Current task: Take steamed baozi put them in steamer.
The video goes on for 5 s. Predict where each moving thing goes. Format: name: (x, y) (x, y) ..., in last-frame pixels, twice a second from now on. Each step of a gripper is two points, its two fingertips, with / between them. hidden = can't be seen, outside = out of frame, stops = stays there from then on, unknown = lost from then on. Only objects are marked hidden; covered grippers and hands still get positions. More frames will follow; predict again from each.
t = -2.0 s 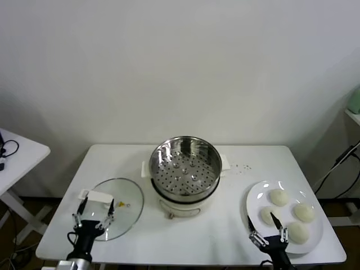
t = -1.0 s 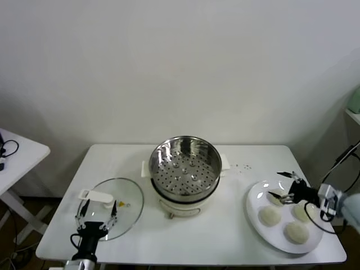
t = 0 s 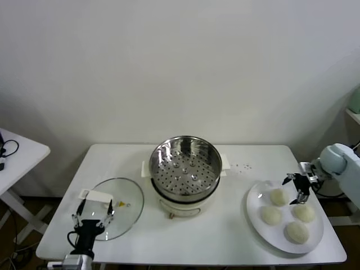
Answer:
white baozi: (279, 197) (279, 197) (279, 196) (276, 189) (261, 159) (223, 135) (191, 144) (189, 149) (188, 153) stops
robot's left gripper: (84, 200)/(110, 201) (84, 202)/(110, 202) (84, 203)/(109, 202) (83, 203)/(109, 203) (84, 203)/(109, 203) (83, 202)/(109, 203) (80, 203)/(106, 203) (80, 206)/(106, 206) (79, 207)/(105, 207) (80, 206)/(106, 206) (78, 203)/(104, 203)
robot's right gripper: (279, 186)/(286, 205) (273, 189)/(281, 208) (274, 190)/(280, 206) (272, 183)/(279, 199) (247, 147)/(259, 161) (205, 132)/(222, 142) (181, 146)/(198, 150) (177, 155)/(195, 157) (176, 157)/(195, 159) (183, 149)/(204, 152) (221, 138)/(237, 155)

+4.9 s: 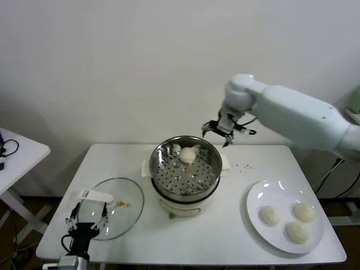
white baozi: (271, 215) (271, 215) (271, 215) (271, 215) (271, 215) (269, 213) (260, 196) (241, 159) (210, 146) (182, 152) (174, 164)
robot's right gripper: (211, 138)/(229, 152) (254, 162)/(264, 184) (269, 193)/(278, 215) (267, 203)/(276, 225) (266, 206)/(275, 227) (264, 206)/(271, 223) (263, 190)/(268, 207) (242, 148)/(245, 163) (200, 134)/(203, 149) (174, 152)/(177, 167) (169, 162)/(171, 177)

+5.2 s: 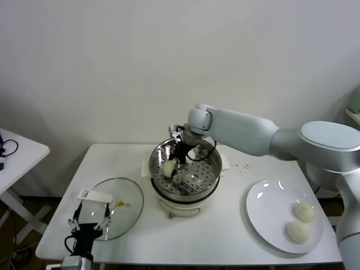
white baozi: (298, 232) (298, 232) (298, 232) (298, 232) (298, 232) (298, 232) (298, 232) (298, 232) (296, 228) (291, 217) (261, 184)
robot's left gripper: (80, 206)/(106, 204) (80, 206)/(106, 204) (80, 206)/(106, 204) (82, 201)/(108, 199) (87, 200)/(113, 198) (87, 204)/(113, 203) (87, 206)/(112, 204) (86, 207)/(111, 205) (86, 207)/(111, 206) (87, 206)/(112, 205) (87, 205)/(113, 204)
robot's right gripper: (168, 164)/(171, 178) (167, 163)/(171, 181) (175, 157)/(181, 175) (223, 152)/(234, 171) (271, 180)/(283, 202) (289, 208)/(301, 231) (291, 218)/(304, 242) (290, 221)/(304, 244) (290, 223)/(302, 244) (285, 212)/(296, 232) (252, 160)/(266, 176)

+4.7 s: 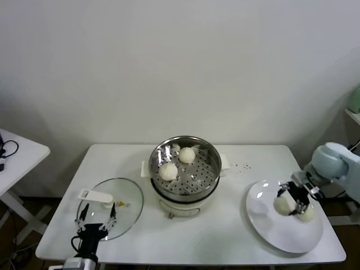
white baozi: (284, 205) (246, 170) (211, 147) (195, 170) (191, 183) (189, 186) stops
robot's left gripper: (87, 206)/(112, 204) (88, 205)/(113, 203) (85, 206)/(110, 205) (86, 208)/(111, 206) (87, 208)/(112, 206) (88, 208)/(113, 206) (89, 207)/(114, 206) (88, 207)/(113, 206) (88, 203)/(114, 202) (93, 201)/(119, 201) (94, 203)/(119, 203)
robot's right gripper: (274, 194)/(286, 213) (235, 141)/(251, 155) (197, 148)/(217, 153) (184, 173)/(204, 174) (181, 186)/(200, 185) (178, 191)/(197, 189) (176, 189)/(199, 186) (181, 170)/(204, 169) (230, 150)/(250, 165) (279, 177)/(293, 198) (301, 194)/(314, 217)

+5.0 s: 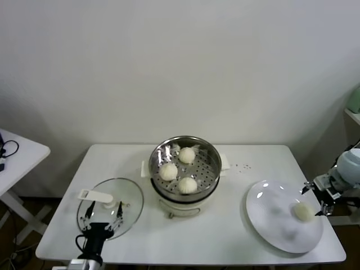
white baozi: (304, 212) (304, 212) (304, 212) (303, 210) (295, 197) (271, 168) (239, 150) (215, 152) (203, 163) (204, 169) (205, 170)
robot's left gripper: (94, 203)/(119, 203) (94, 203)/(120, 203) (95, 203)/(120, 203) (95, 203)/(120, 203) (95, 202)/(121, 203) (100, 199)/(126, 200) (101, 196)/(127, 197) (106, 196)/(131, 198) stops
robot's right gripper: (301, 194)/(314, 217) (302, 201)/(314, 222) (299, 202)/(311, 224) (297, 204)/(307, 223) (294, 195)/(302, 214) (268, 163)/(272, 181) (238, 144)/(242, 161) (210, 146)/(213, 162) (199, 158)/(202, 173) (201, 164)/(204, 180) (202, 164)/(206, 181)

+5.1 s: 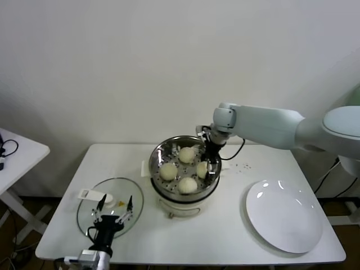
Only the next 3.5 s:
robot's left gripper: (105, 196)/(130, 197) (105, 196)/(130, 197) (105, 195)/(130, 196) (103, 194)/(128, 195) (100, 193)/(125, 193) (95, 192)/(121, 191) (89, 190)/(114, 189) (86, 190)/(111, 189)
robot's right gripper: (202, 163)/(205, 181) (199, 158)/(203, 176) (203, 149)/(206, 167) (219, 137)/(218, 157) (233, 128)/(223, 148) (255, 132)/(236, 145) (279, 168)/(256, 173) (287, 188)/(264, 189)

